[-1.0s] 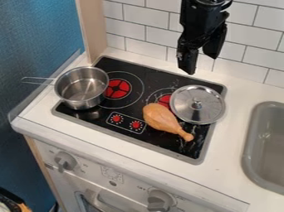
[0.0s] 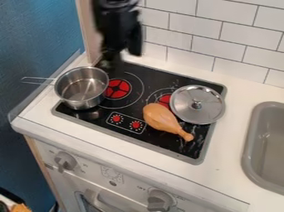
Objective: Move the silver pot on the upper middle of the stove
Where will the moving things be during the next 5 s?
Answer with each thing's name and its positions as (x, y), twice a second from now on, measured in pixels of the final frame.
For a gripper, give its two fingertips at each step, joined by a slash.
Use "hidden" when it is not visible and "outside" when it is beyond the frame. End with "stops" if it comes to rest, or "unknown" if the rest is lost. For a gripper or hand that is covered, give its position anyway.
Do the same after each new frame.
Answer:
silver pot with wire handle: (81, 88) (81, 88) (81, 88) (82, 87) (84, 84) (86, 79) (96, 59) (137, 60) (157, 65) (160, 68) (164, 71)
black robot gripper: (115, 73)/(136, 55) (87, 95)/(101, 74) (76, 118)/(86, 96) (77, 115)/(84, 100) (79, 110)/(83, 103) (81, 104)/(84, 97) (90, 83)/(93, 76) (136, 85)/(139, 78) (156, 88)/(158, 80) (158, 92)/(161, 82) (160, 96)/(164, 83)

